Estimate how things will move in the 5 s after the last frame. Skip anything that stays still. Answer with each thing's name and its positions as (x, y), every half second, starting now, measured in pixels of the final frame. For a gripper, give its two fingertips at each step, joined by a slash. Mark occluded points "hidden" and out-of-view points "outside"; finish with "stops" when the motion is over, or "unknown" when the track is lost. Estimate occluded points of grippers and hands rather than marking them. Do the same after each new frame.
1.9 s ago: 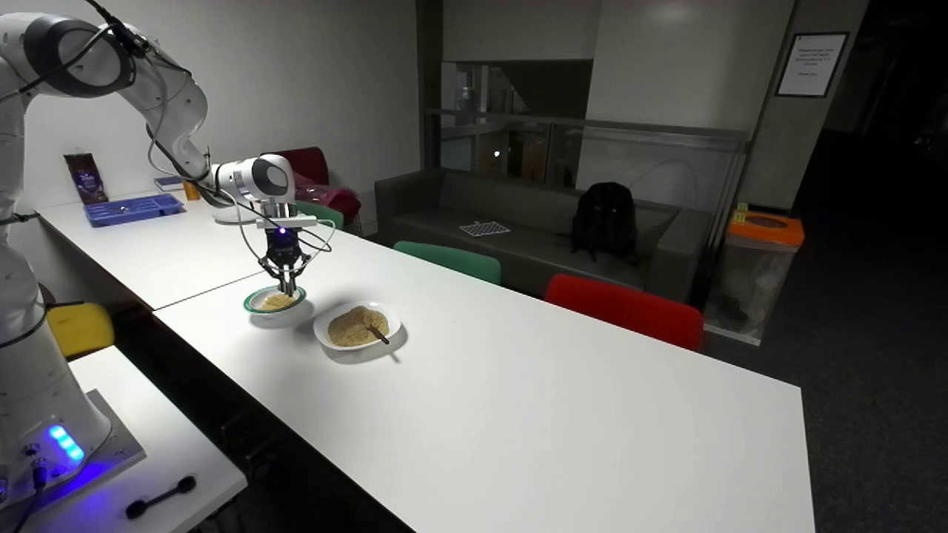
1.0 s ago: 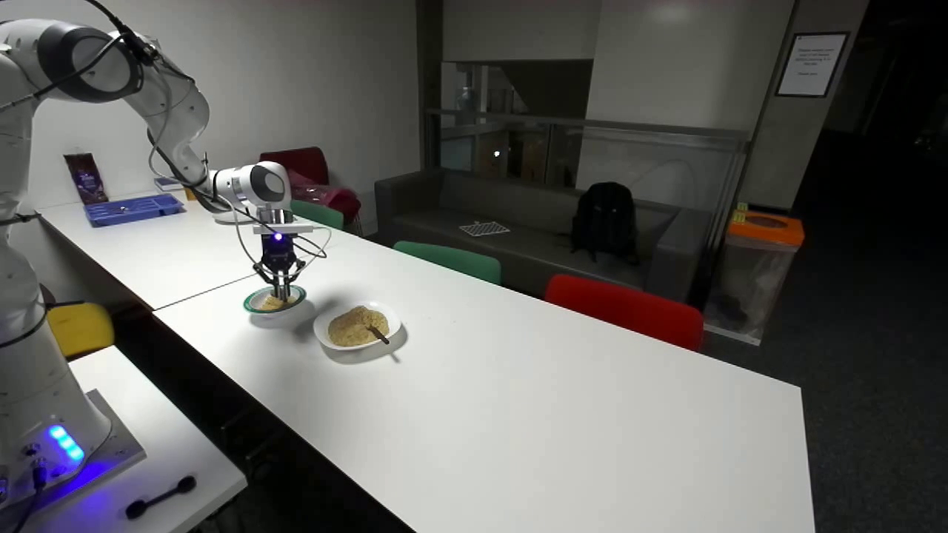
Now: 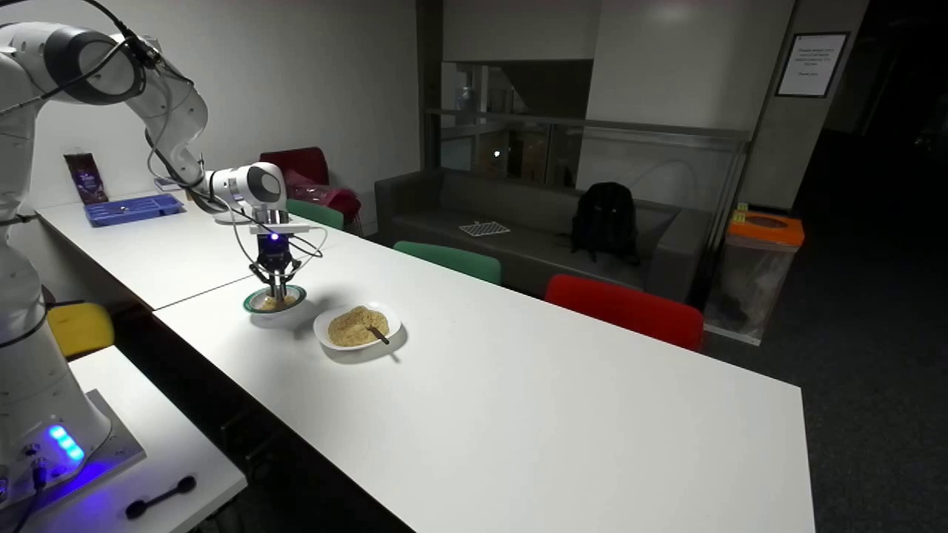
gripper: (283, 298)/(278, 299) (285, 297)/(280, 298) (282, 298)/(277, 299) (277, 298)/(273, 298) (274, 299)/(269, 299) (273, 300)/(268, 300) (273, 297)/(268, 296) (271, 293)/(266, 293) (271, 292)/(266, 291) (271, 288)/(267, 288) (269, 284)/(265, 283)

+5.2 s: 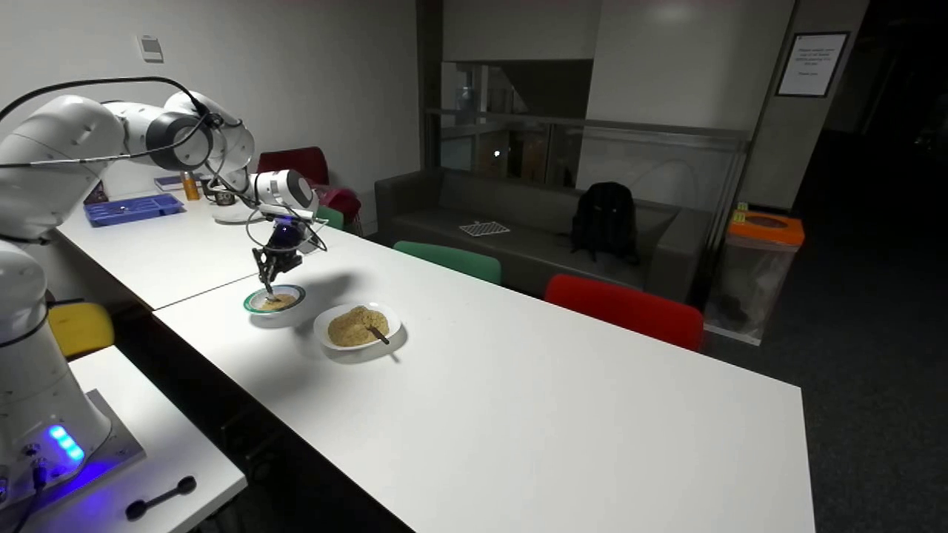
metal spoon: (268, 289) (271, 285) (276, 279) (280, 273) (289, 266) (290, 261) (291, 262) (297, 276) (301, 285) (292, 292) (284, 295)
gripper: (268, 283)/(263, 282) (267, 281)/(263, 281) (271, 278)/(266, 277) (279, 268)/(275, 268) (287, 263)/(282, 262) (288, 260)/(283, 260) (288, 266)/(284, 266) (292, 282)/(288, 281) (295, 292)/(291, 292) (285, 302)/(282, 301) (265, 299)/(262, 298)

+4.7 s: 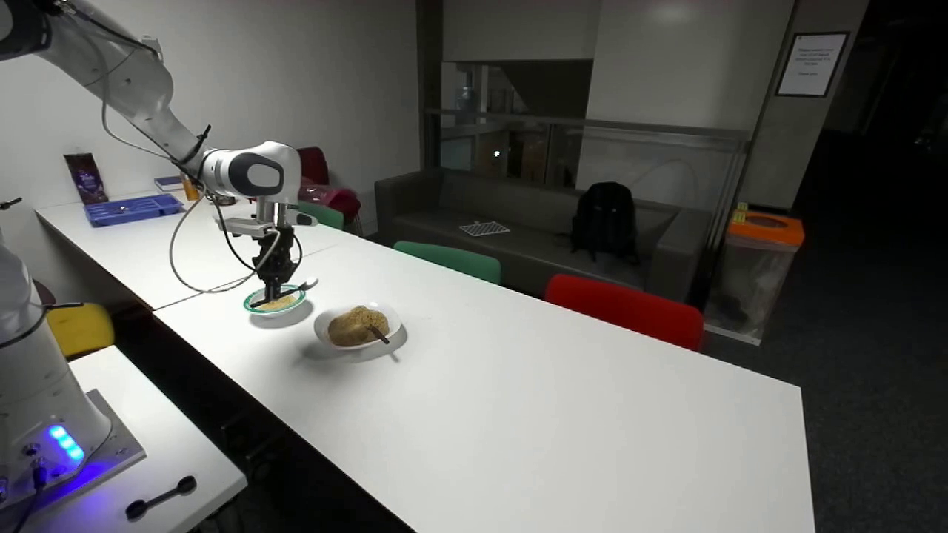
metal spoon: (284, 293) (284, 297) (284, 301) (289, 305) (295, 309) (299, 310) (302, 312) (304, 316) stops
gripper: (275, 301)/(272, 300) (265, 300)/(262, 299) (274, 310)/(272, 309) (280, 317)/(277, 316) (286, 318)/(283, 318) (290, 319)/(287, 318) (293, 320)/(290, 319) (295, 325)/(292, 324) stops

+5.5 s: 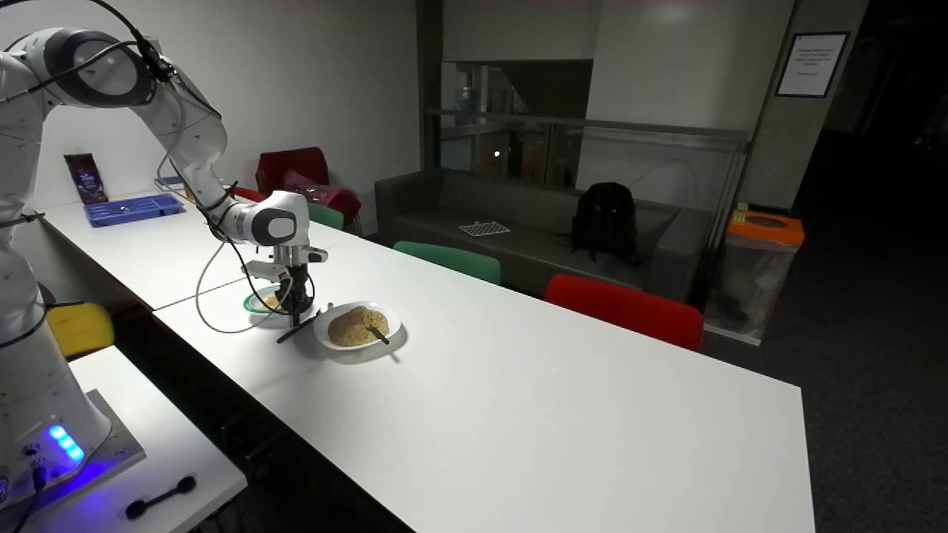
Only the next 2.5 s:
gripper: (296, 328)/(295, 327) (299, 326)/(295, 325) (303, 312)/(300, 311) (307, 278)/(303, 278) (302, 240)/(287, 242) (276, 222)/(256, 227)

